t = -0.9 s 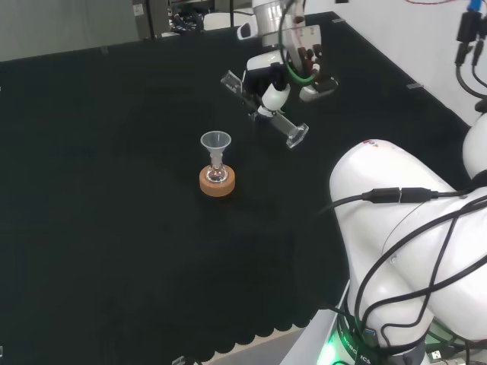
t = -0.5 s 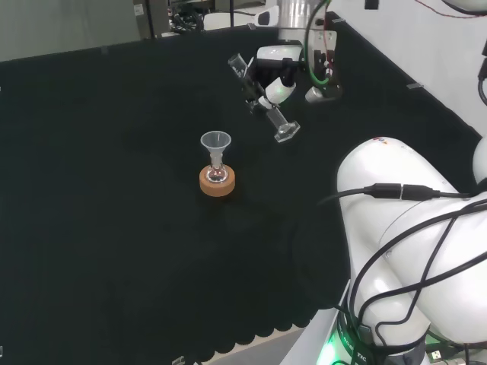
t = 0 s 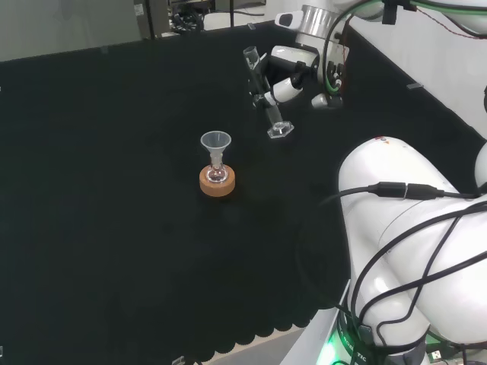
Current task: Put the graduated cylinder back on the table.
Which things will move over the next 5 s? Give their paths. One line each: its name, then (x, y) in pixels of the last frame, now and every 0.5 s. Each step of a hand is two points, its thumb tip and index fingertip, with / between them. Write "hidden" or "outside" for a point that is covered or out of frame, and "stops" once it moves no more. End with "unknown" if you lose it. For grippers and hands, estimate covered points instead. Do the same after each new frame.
clear graduated cylinder: (266, 93) (264, 88) (260, 97) (258, 103) stops
robot hand: (256, 101)/(253, 88) (255, 95)/(252, 84) (251, 104)/(249, 91) (249, 109)/(248, 97) (249, 111)/(249, 98) (249, 112)/(249, 96) (249, 111)/(246, 88) (248, 109)/(244, 80) (255, 101)/(252, 65) (273, 81)/(274, 42) (284, 68)/(287, 28)

